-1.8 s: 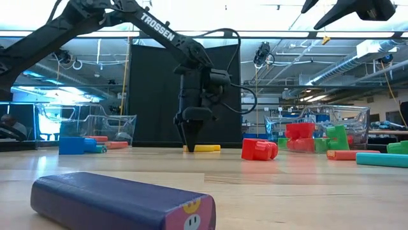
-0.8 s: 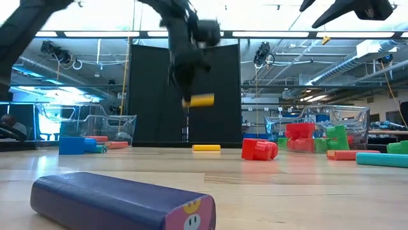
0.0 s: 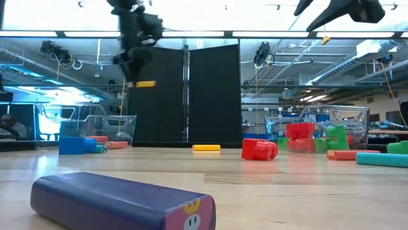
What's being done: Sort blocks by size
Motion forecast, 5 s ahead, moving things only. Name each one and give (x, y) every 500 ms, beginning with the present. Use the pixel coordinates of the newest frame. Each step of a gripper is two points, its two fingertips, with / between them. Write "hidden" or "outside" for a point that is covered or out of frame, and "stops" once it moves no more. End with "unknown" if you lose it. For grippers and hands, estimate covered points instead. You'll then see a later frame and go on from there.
yellow rectangular stick: (142, 84) (122, 104) (103, 124) (106, 135) (109, 139) stops
robot's left gripper: (134, 86)/(137, 86) (93, 113)/(98, 113) (85, 130)/(91, 130) (88, 130)/(96, 130) (94, 123)/(104, 124) (113, 111)/(122, 110) (146, 86)/(151, 83) (157, 75)/(160, 70) (157, 75)/(160, 70) (164, 72)/(170, 65) (170, 66)/(178, 58)
robot's right gripper: (296, 17)/(308, 32) (296, 17)/(308, 32) (294, 17)/(306, 31) (294, 17)/(306, 31) (294, 17)/(306, 31) (295, 17)/(306, 31) (293, 25)/(304, 38) (314, 54)/(325, 65) (377, 92)/(387, 96) (382, 125)/(390, 120) (377, 149)/(393, 143)

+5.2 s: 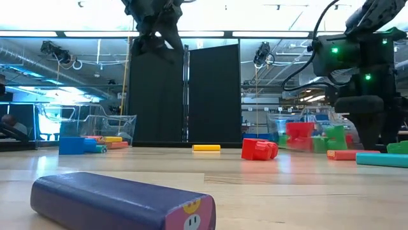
clear plastic bin: (316, 130) (333, 130) stops
red toy block: (300, 132) (318, 129) (314, 135) stops
green toy block: (336, 139) (352, 137) stops
robot's right gripper: (377, 156)/(396, 149) (372, 139)/(390, 135) (377, 112)/(391, 111) outside/(407, 124) outside outside outside outside outside/(406, 139) outside outside

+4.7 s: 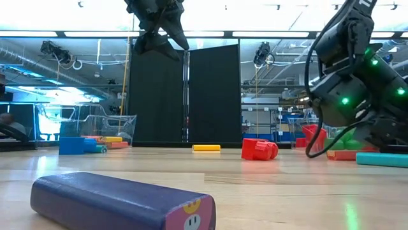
green toy block: hidden hidden (384, 105) (353, 83) (322, 67) (330, 103) (334, 124) (319, 132) (309, 139) stops
robot's left gripper: (179, 60)/(187, 49) (179, 59)/(187, 49) (181, 58)/(189, 47) (190, 51)/(198, 39) (192, 49)/(199, 39) (193, 47)/(200, 36) (193, 47)/(200, 35) (193, 47)/(200, 35) (193, 46)/(198, 35) (190, 40)/(194, 30) (189, 36)/(192, 25)
robot's right gripper: outside outside outside/(402, 133) (334, 57)/(329, 68) (309, 73)/(326, 73) (316, 121)/(335, 119) (322, 132)/(342, 128) (318, 129)/(341, 125) (319, 115)/(340, 112) (323, 85)/(344, 89) (318, 55)/(325, 72)

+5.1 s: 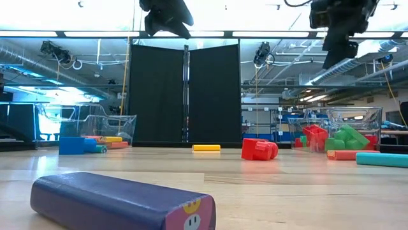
red toy block: (259, 149) (259, 149) (259, 149) (259, 149) (259, 149) (259, 149) (259, 149) (262, 118) (280, 102) (310, 96) (330, 113)
robot's left gripper: (189, 36)/(192, 25) (189, 36)/(192, 25) (183, 38)/(187, 26) (171, 14)/outside outside outside outside outside outside outside outside
robot's right gripper: (323, 51)/(325, 69) (340, 68)/(330, 84) (285, 59)/(268, 76) (284, 61)/(258, 74) (267, 85)/(252, 93) (268, 117)/(247, 117) (282, 165)/(254, 158) (277, 146)/(265, 144) (273, 77)/(272, 81) (313, 81)/(322, 82) (327, 124)/(339, 125)

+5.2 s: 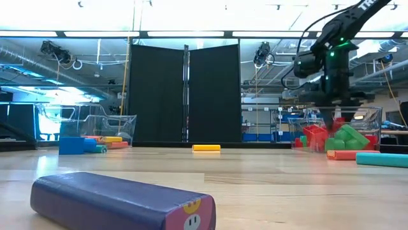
purple rectangular stick: (123, 204) (123, 204) (123, 204) (123, 204) (126, 202) (131, 198) (128, 193) (133, 178) (145, 158) (157, 138) (149, 114)
red toy block: (336, 125) (327, 132) stops
robot's left gripper: outside outside outside (162, 24)/(151, 1) (191, 109)/(159, 98) (163, 131)/(97, 116) (145, 192)/(80, 216) (151, 194)/(96, 217) (134, 200)/(117, 205) (179, 138)/(173, 137) (160, 112)/(158, 111)
robot's right gripper: (330, 130)/(344, 129) (319, 111)/(340, 113) (293, 39)/(303, 54) (294, 27)/(300, 45) (299, 31)/(303, 48) (299, 32)/(304, 48) (299, 33)/(304, 48) (302, 36)/(306, 50) (303, 36)/(307, 51) (308, 41)/(313, 55) (309, 42)/(313, 55)

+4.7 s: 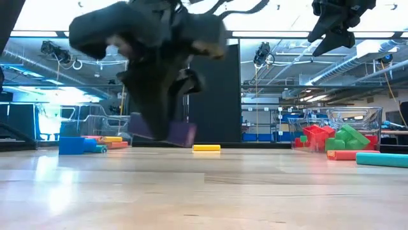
purple rectangular stick: (162, 130) (141, 104) (121, 92) (105, 107) (103, 126) (105, 132) stops
robot's left gripper: (167, 134)/(163, 134) (153, 98)/(152, 97) (120, 96)/(122, 96) (104, 110)/(106, 110) (100, 127)/(104, 128) (103, 128)/(107, 129) (106, 117)/(114, 119) (103, 109)/(114, 112) (131, 91)/(139, 91) (126, 83)/(132, 83) (111, 98)/(114, 97)
robot's right gripper: (309, 42)/(314, 56) (307, 40)/(312, 54) (304, 38)/(308, 52) (307, 41)/(305, 50) (302, 53)/(300, 61) (290, 51)/(289, 57) stops

